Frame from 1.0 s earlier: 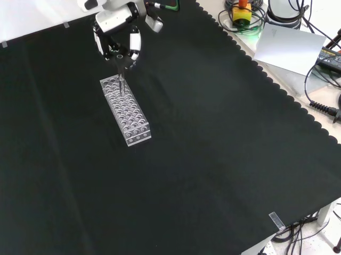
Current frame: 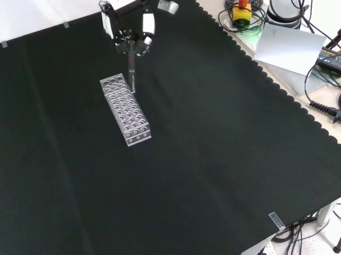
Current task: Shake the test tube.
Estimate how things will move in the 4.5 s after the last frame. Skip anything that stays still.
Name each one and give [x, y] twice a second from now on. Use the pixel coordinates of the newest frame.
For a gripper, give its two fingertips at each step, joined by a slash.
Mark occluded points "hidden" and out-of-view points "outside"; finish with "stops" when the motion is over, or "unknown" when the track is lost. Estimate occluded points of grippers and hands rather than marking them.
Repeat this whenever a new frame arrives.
clear glass test tube: [132, 67] [125, 51] [119, 34] [114, 17] [114, 20] [124, 46] [144, 73] [145, 71] [132, 52] [119, 32]
robot gripper: [127, 51]/[136, 52] [121, 36]/[130, 37] [115, 20]/[124, 22] [111, 7]/[119, 9] [112, 9]/[120, 11] [121, 32]/[129, 33] [141, 57]/[150, 58] [141, 56]/[150, 57] [129, 38]/[137, 39] [116, 20]/[124, 22]

